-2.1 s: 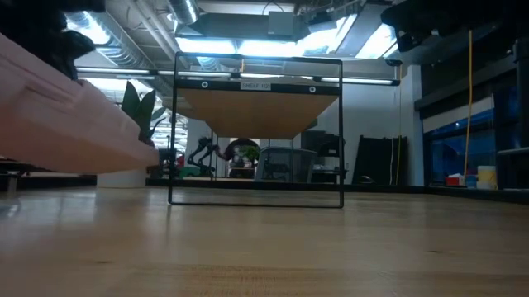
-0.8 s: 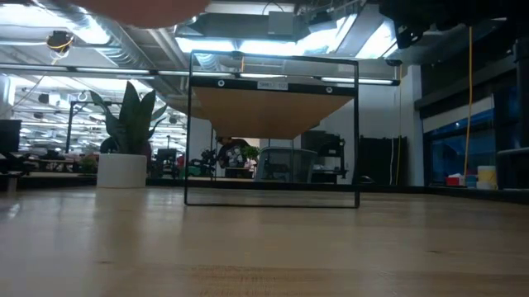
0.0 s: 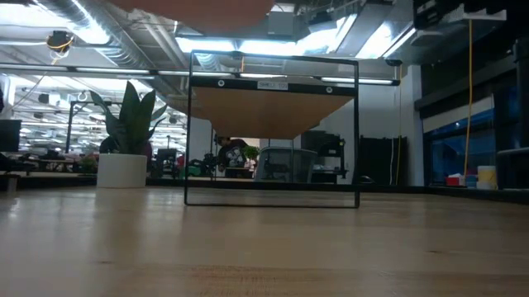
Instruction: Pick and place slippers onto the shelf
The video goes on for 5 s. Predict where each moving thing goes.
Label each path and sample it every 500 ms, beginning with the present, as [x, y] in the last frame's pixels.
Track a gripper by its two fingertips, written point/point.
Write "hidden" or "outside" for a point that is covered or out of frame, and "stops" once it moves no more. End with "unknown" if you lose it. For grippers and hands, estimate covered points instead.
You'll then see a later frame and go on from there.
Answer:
pink slipper: [169, 0] [197, 4] [225, 23] [246, 21] [259, 37] [260, 49] [257, 55] [253, 60] [251, 62] [247, 63] [241, 63]
wooden shelf with black frame: [269, 123] [269, 123] [269, 123] [269, 123] [269, 123] [269, 123] [269, 123] [268, 123] [268, 123] [264, 123] [256, 124]
robot's left gripper: outside [238, 0]/[238, 0] [267, 20]/[267, 20] [286, 4]/[286, 4] [300, 30]/[300, 30] [299, 45]/[299, 45] [294, 61]/[294, 61] [297, 62]/[293, 62] [300, 63]/[290, 66] [294, 64]/[281, 69] [291, 66]/[280, 70]

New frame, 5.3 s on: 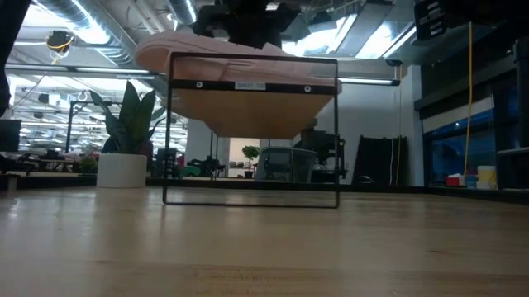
pink slipper: [237, 64] [238, 63] [238, 62] [236, 63] [232, 64] [224, 64] [222, 63] [226, 63] stops
wooden shelf with black frame: [251, 124] [252, 124] [253, 124] [251, 123] [247, 123] [237, 123] stops
robot's left gripper: [279, 64]/[271, 67] [270, 64]/[262, 65] [277, 62]/[271, 62] [277, 65]/[263, 65] [278, 64]/[257, 67] [270, 60]/[248, 63] [271, 59]/[249, 61] [275, 57]/[253, 59] stops
robot's right gripper: outside outside outside outside outside outside [416, 23]/[413, 24] [366, 24]/[365, 24] [321, 51]/[321, 51] [296, 72]/[296, 72] [306, 87]/[306, 87]

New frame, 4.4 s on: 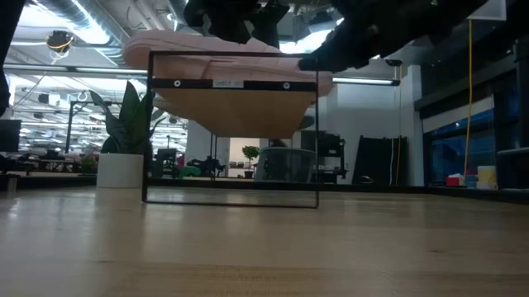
robot's left gripper: [277, 56]/[256, 58] [277, 56]/[256, 58] [266, 60]/[245, 62] [244, 46]/[221, 46] outside outside [155, 3]/outside [133, 28]/[127, 19] [139, 57]/[130, 48] [144, 69]/[135, 60] [143, 70]/[132, 62]
robot's right gripper: [295, 69]/[295, 70] [305, 86]/[305, 86] [308, 91]/[308, 91] [307, 90]/[307, 90] [317, 51]/[316, 52] outside outside outside outside outside [450, 34]/[444, 37]

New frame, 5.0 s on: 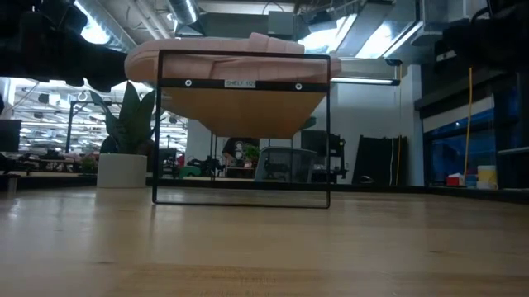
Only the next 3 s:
robot's right gripper: [450, 34]/[444, 37] [458, 52]/[451, 54] [456, 51]/[450, 53] [460, 34]/[454, 36] [447, 54]/[442, 55] stops

